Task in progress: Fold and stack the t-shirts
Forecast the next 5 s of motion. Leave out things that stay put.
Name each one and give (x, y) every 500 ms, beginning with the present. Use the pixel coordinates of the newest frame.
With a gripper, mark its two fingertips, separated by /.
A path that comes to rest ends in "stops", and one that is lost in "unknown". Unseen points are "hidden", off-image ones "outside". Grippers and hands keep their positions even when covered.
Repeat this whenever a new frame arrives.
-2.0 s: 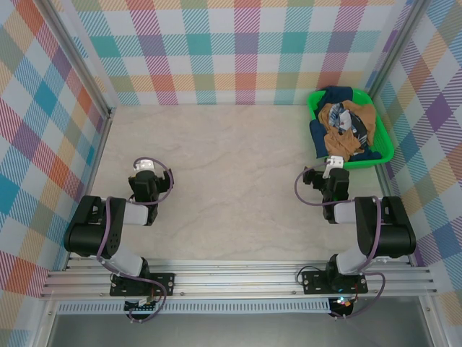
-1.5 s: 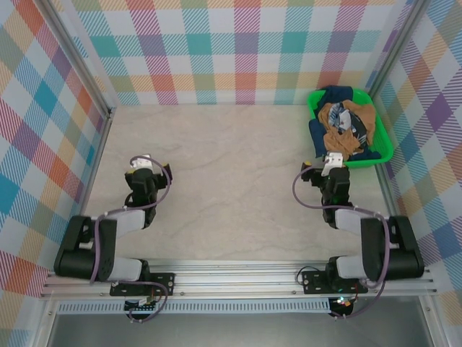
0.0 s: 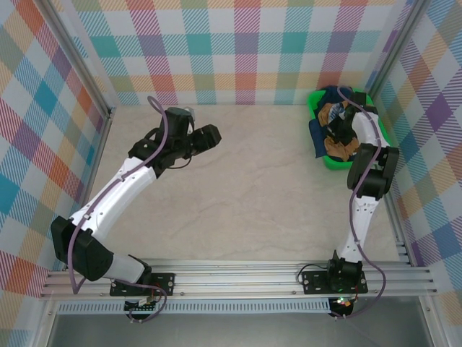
orange printed t-shirt: (347, 130) (346, 125) (345, 120) (344, 116) (292, 113) (244, 154) (238, 169) (238, 169) (237, 169) (233, 168) (232, 169)
robot's left gripper: (200, 143)/(217, 135) (200, 144)/(216, 137) (201, 146)/(217, 139) (201, 150)/(217, 143) (177, 153)/(195, 145) (134, 167)/(149, 155) (183, 198)/(199, 190) (167, 195)/(180, 186) (172, 185)/(172, 185) (160, 176)/(161, 176) (159, 176)/(159, 176)
robot's right gripper: (330, 138)/(331, 139) (346, 119)/(346, 119) (355, 91)/(355, 91) (339, 78)/(339, 78) (274, 4)/(274, 4) (181, 147)/(191, 149) (265, 151)/(276, 157) (268, 199)/(280, 204) (272, 203)/(278, 205) (271, 188)/(278, 190) (273, 182)/(277, 184)

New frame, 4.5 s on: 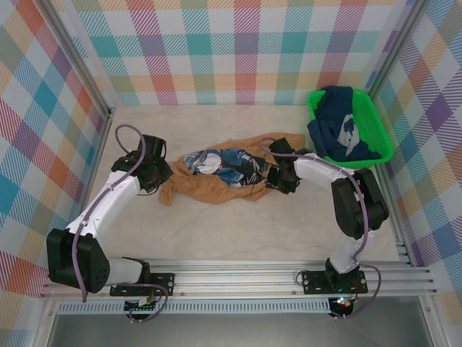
orange printed t-shirt: (233, 168) (232, 169) (230, 170) (239, 185) (242, 188) (242, 188) (242, 188) (240, 187) (240, 187) (235, 184) (234, 184)
robot's left gripper: (160, 176)/(160, 176) (159, 176)/(159, 176) (154, 175)/(154, 175) (147, 181)/(148, 181) (156, 182)/(156, 182) (155, 185)/(155, 185) (153, 186)/(154, 186) (154, 181)/(154, 181) (151, 180)/(152, 180) (146, 176)/(148, 176) (133, 188)/(147, 183)
robot's right gripper: (271, 187)/(278, 190) (273, 182)/(277, 183) (282, 173)/(282, 173) (292, 195)/(292, 195) (279, 184)/(290, 187) (289, 212)/(299, 215) (284, 208)/(291, 210) (283, 207)/(291, 209) (283, 208)/(283, 208) (296, 212)/(296, 212) (293, 208)/(293, 208)

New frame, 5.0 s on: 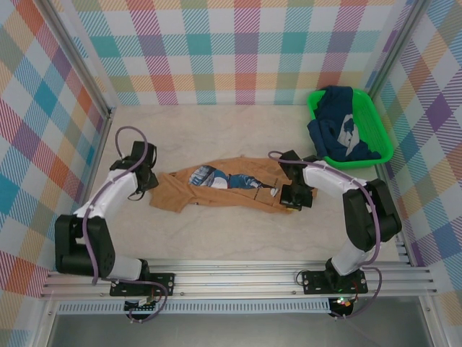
orange printed t-shirt: (234, 184) (234, 184) (234, 184) (222, 166) (205, 144) (202, 164) (207, 120) (196, 110) (202, 151) (205, 158) (208, 164)
robot's left gripper: (133, 188)/(147, 183) (148, 203)/(157, 200) (156, 199)/(156, 199) (139, 133)/(139, 132) (80, 99)/(80, 99) (98, 53)/(98, 53) (121, 38)/(121, 38) (111, 117)/(111, 117) (162, 232)/(162, 232) (159, 230)/(159, 229) (160, 214)/(160, 213)
robot's right gripper: (293, 208)/(293, 208) (294, 206)/(294, 206) (294, 206)/(294, 206) (289, 149)/(289, 149) (327, 118)/(327, 118) (303, 102)/(303, 102) (296, 68)/(296, 68) (302, 100)/(302, 100) (278, 199)/(278, 199) (288, 203)/(288, 203) (295, 195)/(295, 195)

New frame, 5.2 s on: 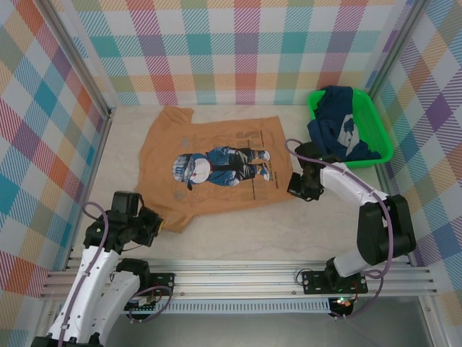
orange printed t-shirt: (209, 167) (208, 168) (206, 169) (205, 171) (206, 174) (206, 175) (202, 175) (196, 176) (214, 172) (220, 170) (220, 169)
robot's left gripper: (161, 224)/(161, 224) (153, 233)/(160, 221) (156, 221)/(158, 219) (139, 198)/(141, 196) (137, 220)/(139, 218) (139, 177)/(142, 172) (141, 173)/(143, 169) (141, 175)/(145, 168) (168, 172)/(172, 166) (161, 176)/(169, 166) (163, 249)/(174, 239)
robot's right gripper: (296, 195)/(296, 195) (294, 199)/(294, 199) (292, 199)/(292, 199) (276, 204)/(276, 204) (284, 217)/(287, 218) (276, 183)/(282, 185) (259, 167)/(264, 170) (257, 164)/(262, 167) (277, 159)/(282, 162) (281, 153)/(290, 158) (286, 187)/(294, 193)

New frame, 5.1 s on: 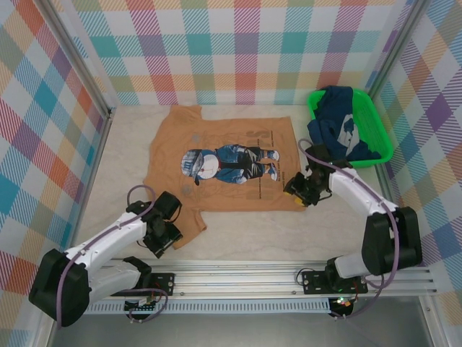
orange printed t-shirt: (220, 169) (220, 169) (220, 169) (220, 169) (220, 177) (221, 182) (222, 172) (222, 168) stops
robot's left gripper: (164, 251)/(175, 242) (178, 245)/(178, 244) (171, 246)/(171, 246) (171, 244)/(171, 244) (162, 246)/(162, 246) (171, 223)/(172, 223) (171, 169)/(172, 169) (170, 159)/(170, 159) (165, 159)/(165, 159) (161, 164)/(170, 159) (174, 189)/(181, 181)
robot's right gripper: (287, 193)/(295, 200) (297, 203)/(305, 210) (302, 208)/(307, 212) (302, 208)/(303, 208) (306, 210)/(306, 210) (304, 212)/(304, 212) (302, 189)/(302, 189) (302, 182)/(302, 182) (302, 178)/(302, 178) (297, 174)/(304, 178) (291, 179)/(301, 185)

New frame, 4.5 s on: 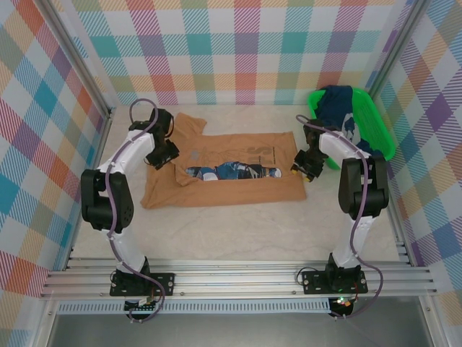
robot's left gripper: (161, 165)/(170, 159) (174, 189)/(181, 181) (182, 179)/(183, 179) (194, 162)/(194, 162) (202, 159)/(204, 158) (176, 155)/(183, 150) (176, 154)/(181, 151) (177, 158)/(178, 157) (173, 147)/(174, 146) (154, 175)/(163, 169) (157, 207)/(161, 203)
robot's right gripper: (297, 174)/(304, 178) (291, 180)/(301, 186) (289, 183)/(298, 187) (289, 183)/(296, 188) (288, 186)/(295, 190) (287, 187)/(294, 191) (287, 187)/(294, 191) (287, 187)/(294, 191) (287, 187)/(294, 191) (288, 188)/(294, 192) (291, 198)/(296, 201)

